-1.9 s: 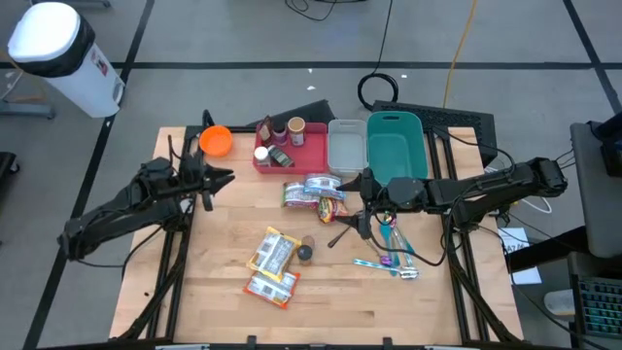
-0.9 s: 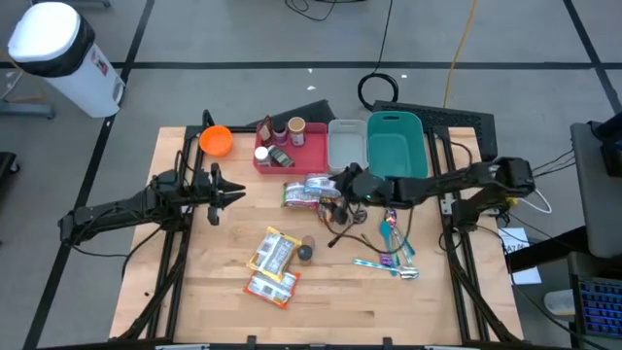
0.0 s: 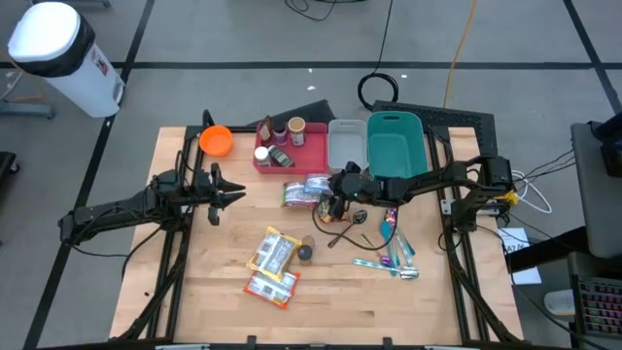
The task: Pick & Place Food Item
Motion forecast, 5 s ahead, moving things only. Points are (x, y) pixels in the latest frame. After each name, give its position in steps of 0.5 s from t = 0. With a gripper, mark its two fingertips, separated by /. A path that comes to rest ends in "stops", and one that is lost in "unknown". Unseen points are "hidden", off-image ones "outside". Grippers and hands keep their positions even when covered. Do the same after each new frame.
light blue snack bag: (324, 186) (324, 185) (326, 179) (346, 153) (356, 141) (377, 134) (394, 130) (397, 136) (391, 146) stops
robot's right gripper: (321, 192)/(326, 180) (324, 188)/(325, 186) (327, 172)/(327, 172) (359, 142)/(359, 142) (362, 130)/(362, 130) (388, 120)/(388, 120) (401, 124)/(401, 124) (410, 131)/(410, 131) (407, 130)/(409, 130) (377, 129)/(383, 125) (345, 175)/(347, 159)

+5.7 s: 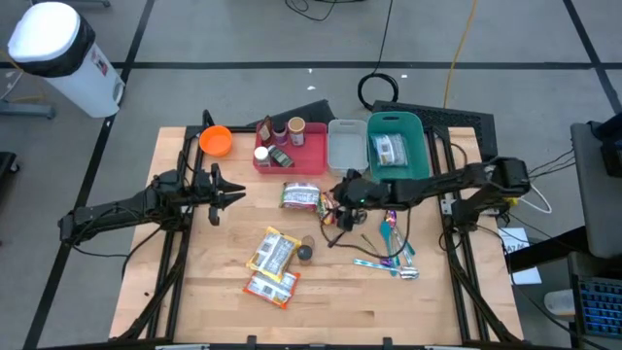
red and yellow snack bag: (332, 207) (332, 207) (332, 207) (331, 206) (347, 186) (362, 166) (377, 146) (387, 142) (397, 138) stops
robot's right gripper: (325, 208)/(329, 191) (327, 222)/(329, 207) (327, 218)/(329, 211) (327, 214)/(327, 211) (329, 202)/(329, 202) (350, 175)/(350, 175) (374, 149)/(374, 149) (393, 132)/(393, 132) (396, 139)/(396, 139) (400, 139)/(401, 138) (393, 136)/(400, 131)

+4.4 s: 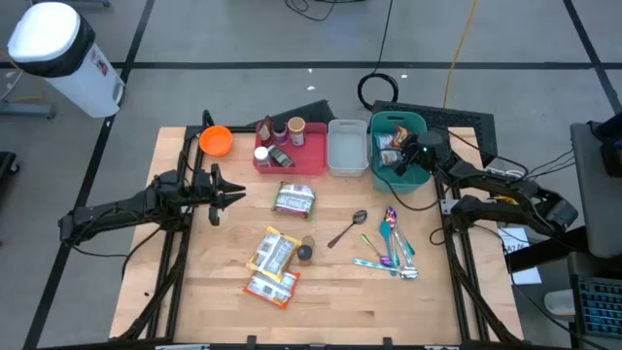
spice jar with black cap: (304, 255) (304, 255) (304, 255) (304, 255) (304, 255) (304, 255) (304, 255) (304, 255) (304, 255) (305, 254) (303, 237)
robot's left gripper: (247, 189)/(247, 195) (247, 189)/(247, 195) (247, 189)/(247, 195) (247, 189)/(247, 195) (246, 188)/(246, 194) (256, 198)/(251, 211) (290, 226)/(283, 249) (308, 245)/(301, 268) (309, 240)/(305, 263) (311, 247)/(308, 264) (311, 234)/(308, 251)
robot's right gripper: (400, 139)/(401, 138) (395, 137)/(401, 133) (376, 136)/(385, 129) (353, 169)/(358, 156) (350, 207)/(351, 190) (344, 221)/(344, 204) stops

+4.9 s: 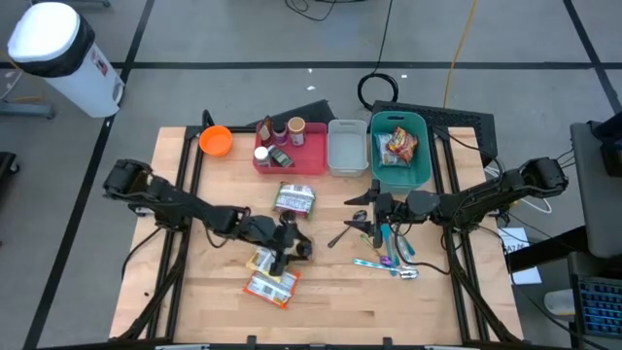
spice jar with black cap: (306, 251) (293, 183) (295, 148) (298, 148) (293, 149) stops
robot's left gripper: (312, 242)/(309, 258) (293, 170)/(297, 184) (296, 136)/(302, 146) (297, 138)/(304, 146) (292, 141)/(301, 149) (287, 141)/(296, 149) (289, 143)/(299, 153) (287, 141)/(298, 155) (298, 156)/(303, 173) (304, 207)/(301, 229) (308, 224)/(303, 245)

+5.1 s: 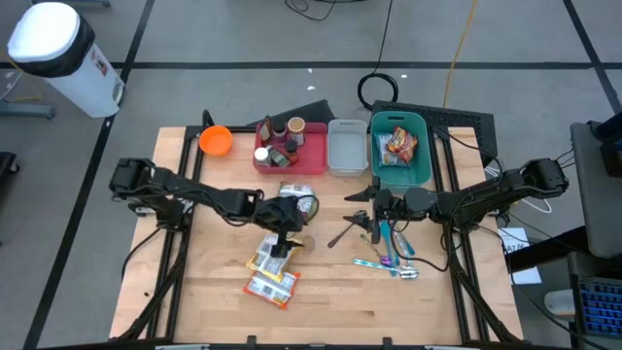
small brown jar: (308, 243) (308, 243) (308, 243) (308, 216) (307, 189) (305, 157) (308, 147) (311, 147) stops
robot's left gripper: (308, 225)/(304, 246) (309, 229)/(306, 249) (313, 234)/(309, 253) (313, 237)/(310, 248) (314, 203)/(314, 214) (306, 149)/(311, 159) (308, 142)/(313, 150) (311, 146)/(316, 154) (310, 145)/(316, 153) (315, 137)/(321, 145) (312, 141)/(319, 148)

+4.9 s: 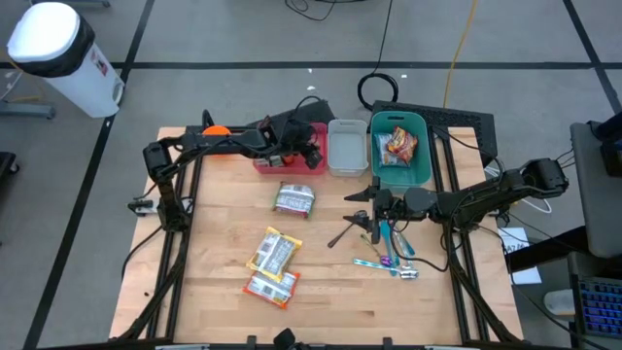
robot's left gripper: (312, 140)/(319, 147) (315, 145)/(322, 151) (313, 144)/(320, 151) (317, 143)/(325, 148) (315, 149)/(323, 155) (313, 147)/(323, 158) (310, 139)/(320, 152) (304, 177)/(308, 194) (286, 193)/(292, 209) (289, 193)/(295, 208) (290, 200)/(292, 206)

